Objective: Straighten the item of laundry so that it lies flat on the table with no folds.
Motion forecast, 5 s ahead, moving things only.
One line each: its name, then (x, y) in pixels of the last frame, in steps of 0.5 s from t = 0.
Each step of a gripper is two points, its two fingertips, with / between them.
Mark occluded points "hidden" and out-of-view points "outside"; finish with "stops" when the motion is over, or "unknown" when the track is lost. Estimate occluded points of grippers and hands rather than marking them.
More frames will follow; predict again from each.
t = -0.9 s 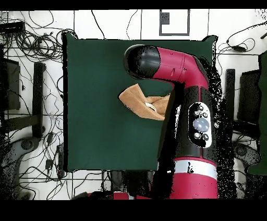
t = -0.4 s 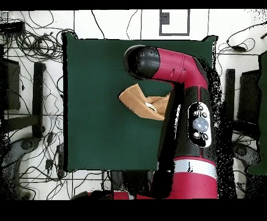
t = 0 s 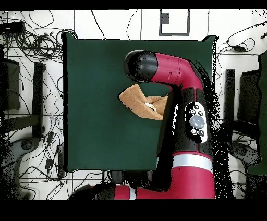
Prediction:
gripper: (139, 63)/(149, 64) (138, 67)/(148, 68) (138, 69)/(147, 69) (138, 69)/(147, 70) (138, 69)/(147, 70) (138, 70)/(147, 70) (138, 70)/(147, 71) (136, 78)/(144, 78) (134, 84)/(143, 84) stops

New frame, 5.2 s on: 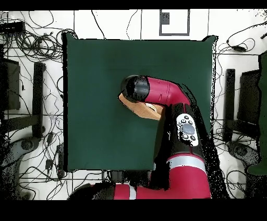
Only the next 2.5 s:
gripper: (134, 83)/(143, 83) (135, 81)/(144, 82) (136, 81)/(144, 81) (134, 87)/(142, 87) (133, 90)/(141, 90) (133, 90)/(141, 90)

